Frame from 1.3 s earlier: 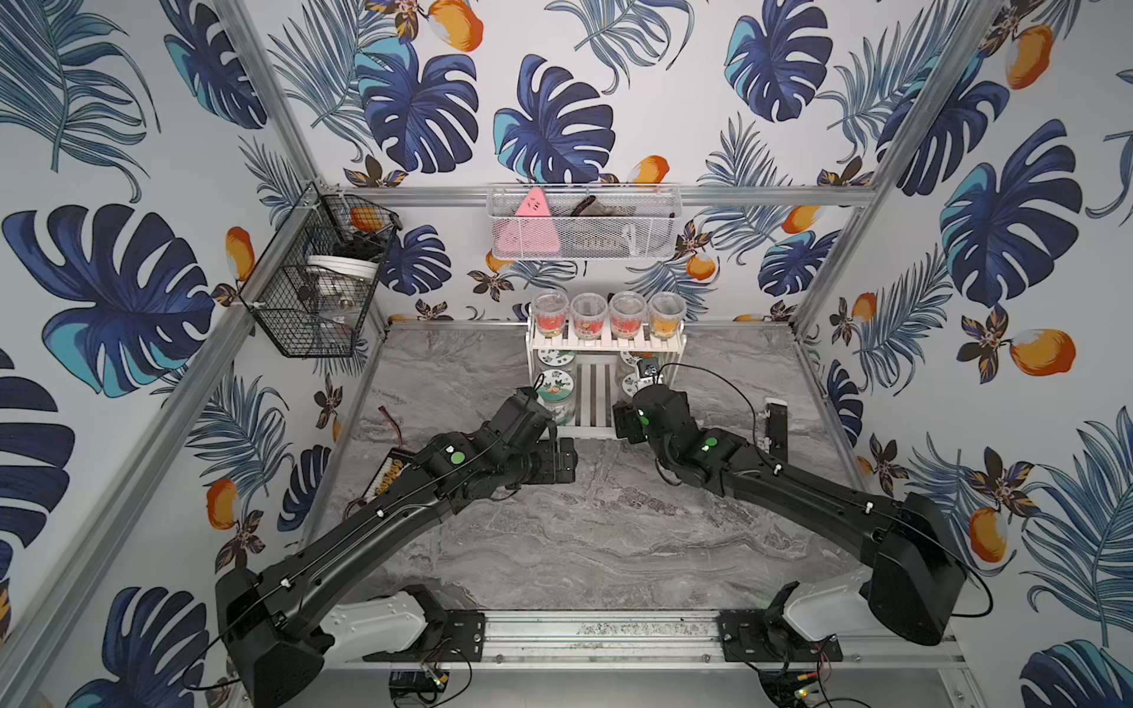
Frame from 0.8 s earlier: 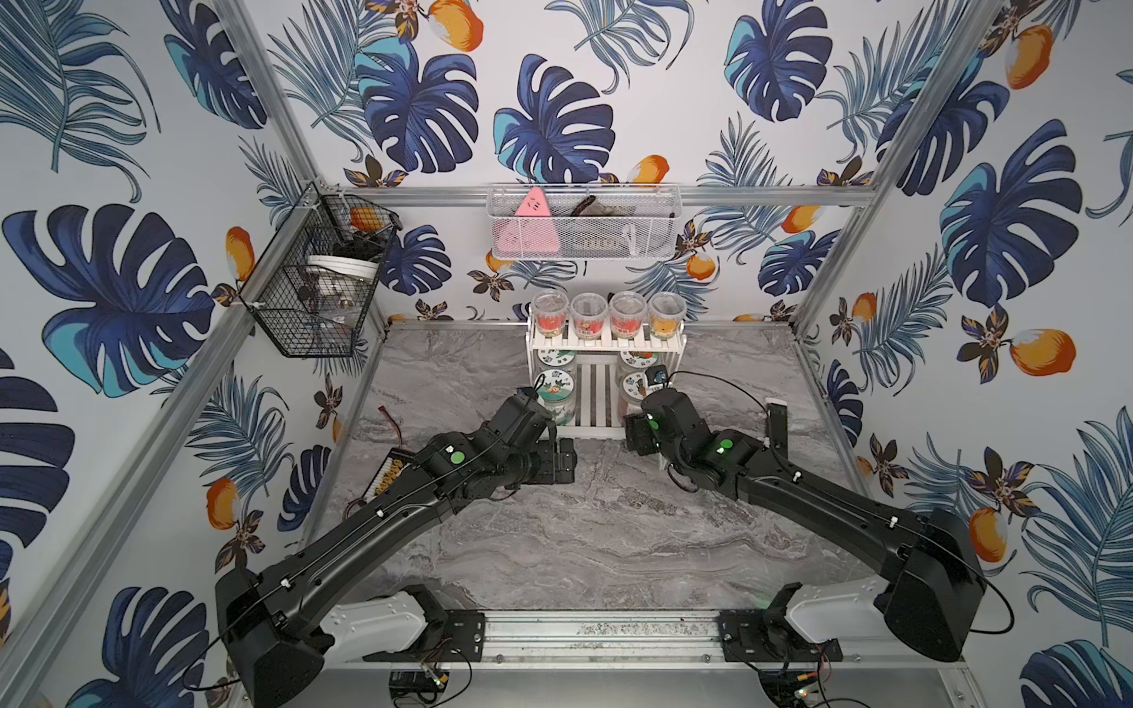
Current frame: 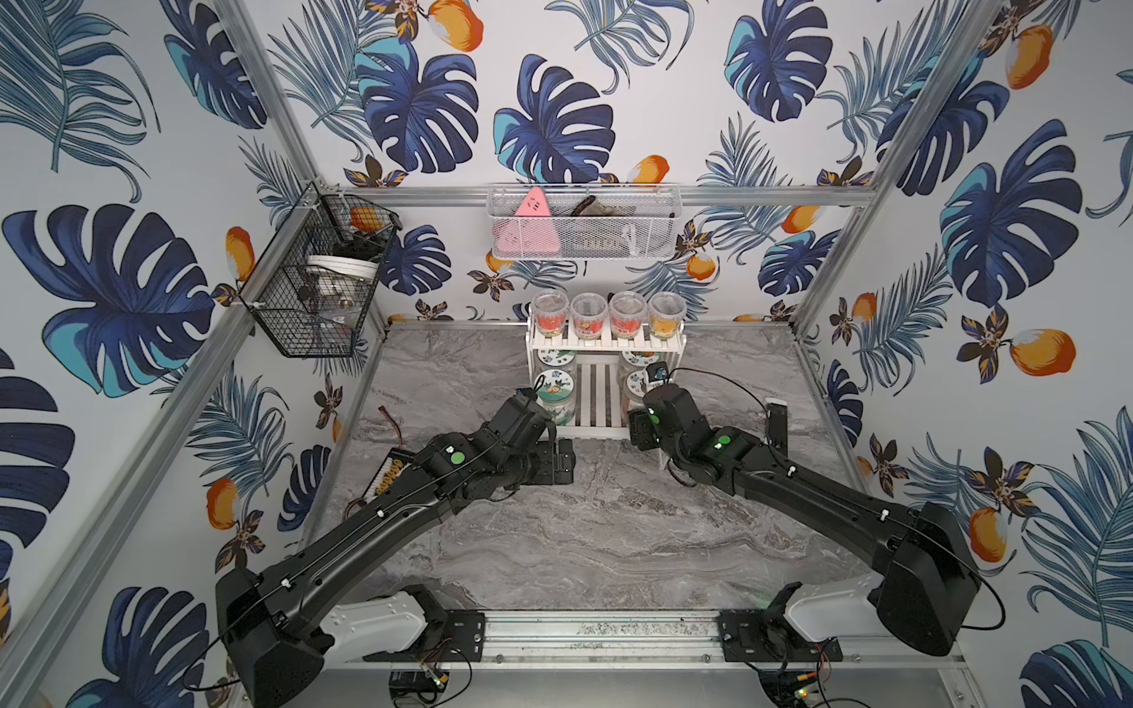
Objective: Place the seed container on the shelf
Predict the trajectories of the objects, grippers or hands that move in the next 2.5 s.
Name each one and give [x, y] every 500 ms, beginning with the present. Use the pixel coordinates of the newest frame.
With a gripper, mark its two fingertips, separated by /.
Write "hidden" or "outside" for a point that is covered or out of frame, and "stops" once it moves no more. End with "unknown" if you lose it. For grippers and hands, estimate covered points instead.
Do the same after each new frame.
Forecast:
robot's left gripper: [526, 461]/[574, 460] [525, 462]/[573, 461] [499, 445]/[550, 444] [423, 435]/[471, 423] [443, 435]/[487, 437] [440, 429]/[483, 428]
robot's right gripper: [632, 413]/[665, 407] [628, 412]/[664, 404] [671, 404]/[722, 400] [747, 403]/[797, 416] [720, 421]/[764, 427] [706, 439]/[746, 440]

